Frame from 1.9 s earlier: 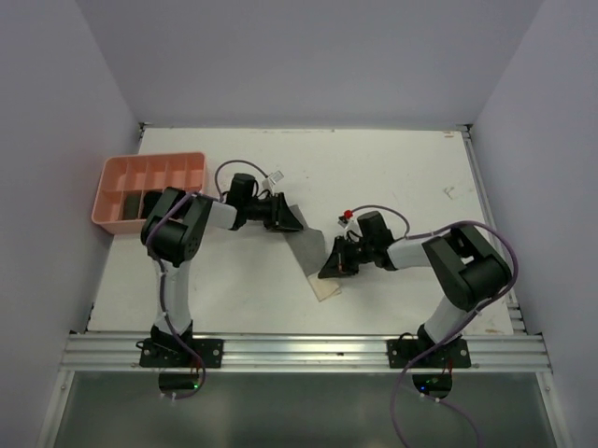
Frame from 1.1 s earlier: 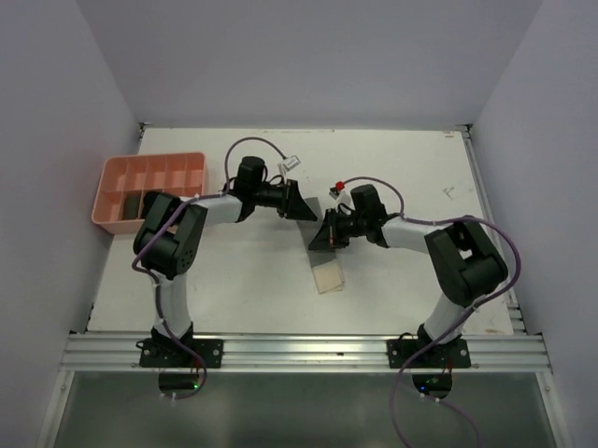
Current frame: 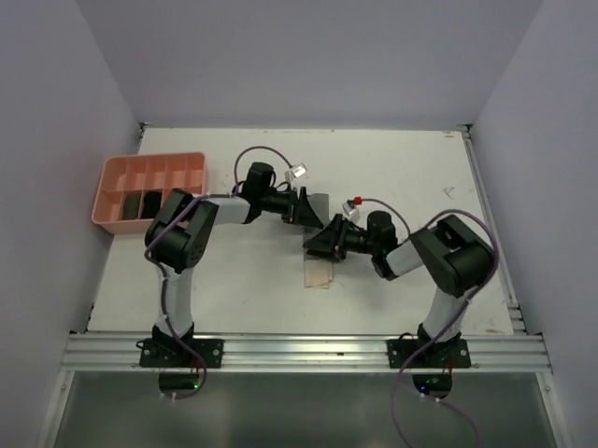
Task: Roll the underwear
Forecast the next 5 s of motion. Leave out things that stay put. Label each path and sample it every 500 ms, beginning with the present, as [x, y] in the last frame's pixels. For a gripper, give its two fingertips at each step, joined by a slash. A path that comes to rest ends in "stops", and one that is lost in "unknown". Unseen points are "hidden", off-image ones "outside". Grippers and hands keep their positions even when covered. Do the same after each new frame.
robot's left gripper: [315, 225]/[323, 226] [314, 208]/[322, 207] [315, 225]/[326, 219] [321, 209]/[330, 204] [322, 205]/[332, 200] [309, 163]/[320, 168] [282, 226]/[283, 242] [299, 280]/[292, 292] [307, 283]/[299, 292] [307, 284]/[307, 284] [308, 286]/[308, 286]
robot's right gripper: [303, 244]/[307, 251] [297, 237]/[309, 246] [300, 243]/[310, 253] [300, 239]/[309, 249] [300, 245]/[310, 254] [301, 229]/[312, 235] [310, 250]/[314, 251] [310, 260]/[313, 261] [309, 262]/[312, 262] [309, 263]/[311, 263] [308, 274]/[310, 274]

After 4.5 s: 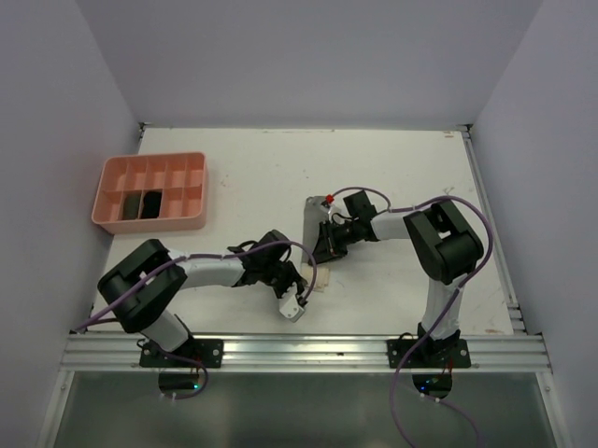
grey underwear with cream waistband: [317, 243] [316, 244] [316, 246] [316, 247] [317, 246] [317, 245] [316, 241] [312, 237] [306, 234] stops
robot's left gripper: [307, 284]/[307, 284] [308, 286]/[308, 286] [311, 269]/[311, 269] [313, 262]/[313, 262] [311, 256]/[311, 256] [313, 253]/[313, 253] [311, 251]/[311, 251] [306, 248]/[306, 248] [301, 243]/[302, 245] [286, 237]/[287, 249] [297, 254]/[293, 267]
robot's right gripper: [309, 263]/[311, 264] [309, 272]/[310, 272] [307, 253]/[308, 253] [308, 256]/[310, 256] [314, 228]/[319, 229] [322, 236]/[324, 236] [318, 249]/[320, 249] [312, 245]/[313, 246] [306, 257]/[306, 258] stops

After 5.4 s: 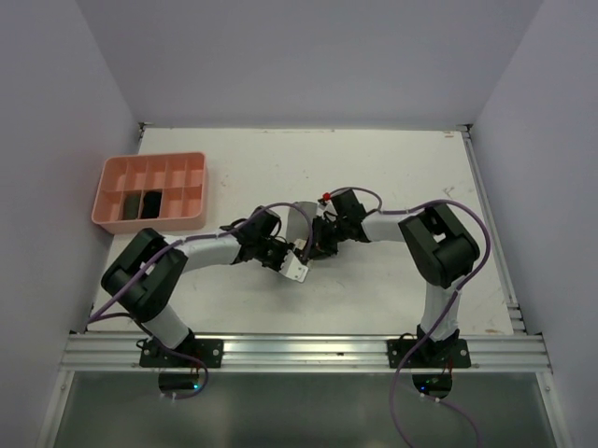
grey underwear with cream waistband: [301, 233] [299, 233] [297, 241] [291, 250] [286, 254] [285, 255] [287, 261] stops
robot's left gripper: [296, 258]/[293, 265] [296, 264]/[296, 264] [294, 261]/[294, 261] [285, 279]/[285, 279] [283, 284]/[283, 284] [283, 284]/[283, 284] [286, 270]/[286, 273] [264, 185]/[268, 190] [247, 227]/[249, 239] [272, 280]/[267, 291] [279, 285]/[276, 292]
robot's right gripper: [299, 257]/[301, 258] [304, 245]/[314, 248] [320, 248]/[333, 240] [299, 276]/[305, 261] [289, 291]/[292, 275] [283, 289]/[284, 281] [284, 291]/[284, 290] [284, 293]/[285, 293] [283, 288]/[284, 288] stops

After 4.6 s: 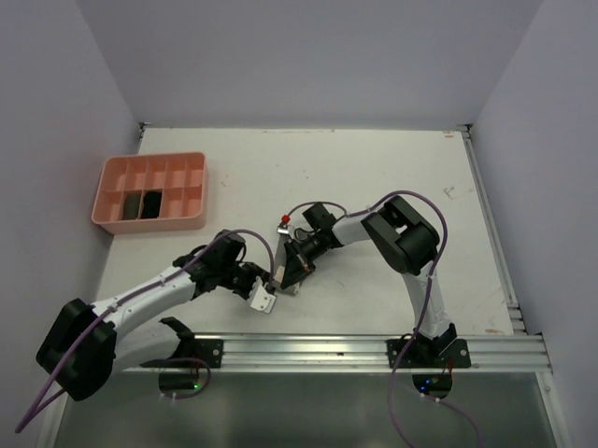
grey underwear with cream waistband: [288, 265] [289, 264] [293, 259] [298, 254] [295, 259] [288, 266] hidden [283, 268] stops
robot's left gripper: [274, 280]/[269, 291] [280, 284]/[277, 290] [282, 282]/[282, 282] [289, 281]/[289, 281] [287, 281]/[287, 281] [282, 288]/[282, 288] [282, 289]/[282, 290] [281, 287]/[280, 288] [272, 188]/[273, 196] [229, 145]/[245, 175] [248, 265]/[246, 282]
robot's right gripper: [283, 287]/[283, 287] [283, 287]/[283, 287] [285, 272]/[290, 274] [319, 205]/[331, 202] [312, 251]/[321, 240] [294, 293]/[297, 273] [284, 298]/[285, 280] [283, 294]/[283, 292] [280, 297]/[280, 296] [278, 292]/[278, 291] [278, 291]/[278, 291]

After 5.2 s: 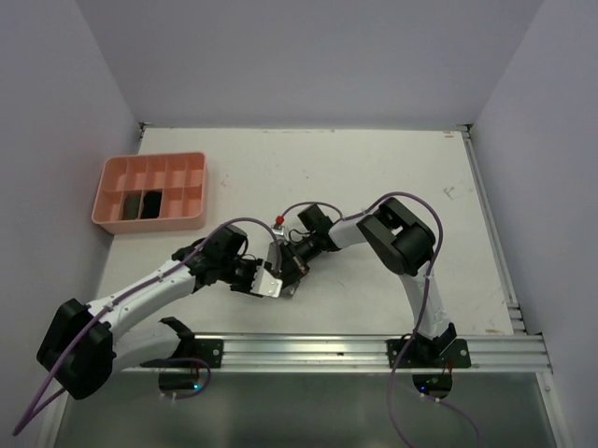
grey underwear with cream waistband: [281, 271] [284, 269] [287, 267] [293, 265] [290, 265] [286, 267] hidden hidden [278, 275] [271, 274] [265, 274]
robot's left gripper: [266, 276]/[263, 288] [275, 282]/[271, 294] [278, 284]/[277, 285] [281, 286]/[280, 287] [282, 278]/[282, 279] [278, 285]/[278, 286] [276, 288]/[276, 288] [276, 288]/[276, 289] [288, 240]/[287, 246] [249, 184]/[253, 196] [237, 243]/[239, 260]
robot's right gripper: [278, 289]/[279, 290] [278, 288]/[278, 288] [282, 277]/[286, 278] [317, 187]/[342, 177] [341, 215]/[356, 202] [299, 277]/[305, 260] [279, 301]/[281, 279] [279, 289]/[279, 288] [277, 291]/[277, 290] [269, 284]/[270, 284] [263, 281]/[263, 281]

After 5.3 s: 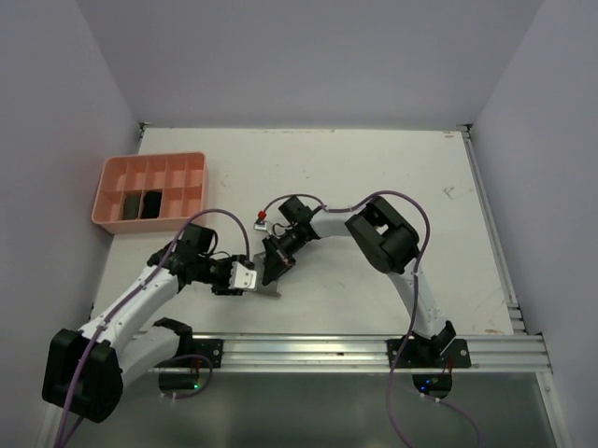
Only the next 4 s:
grey underwear with cream waistband: [266, 274] [267, 275] [273, 274] [279, 272] [282, 272] [279, 274] [276, 276] [271, 275] [263, 278]
robot's left gripper: [249, 274]/[247, 290] [261, 282]/[257, 295] [270, 284]/[270, 284] [278, 278]/[278, 279] [275, 285]/[275, 285] [274, 287]/[274, 287] [272, 287]/[273, 287] [276, 201]/[276, 207] [238, 212]/[241, 226]
robot's right gripper: [265, 285]/[266, 285] [267, 286]/[267, 287] [277, 273]/[284, 274] [308, 224]/[318, 219] [295, 271]/[301, 255] [280, 300]/[282, 277] [280, 291]/[280, 290] [278, 293]/[278, 290] [267, 290]/[268, 288]

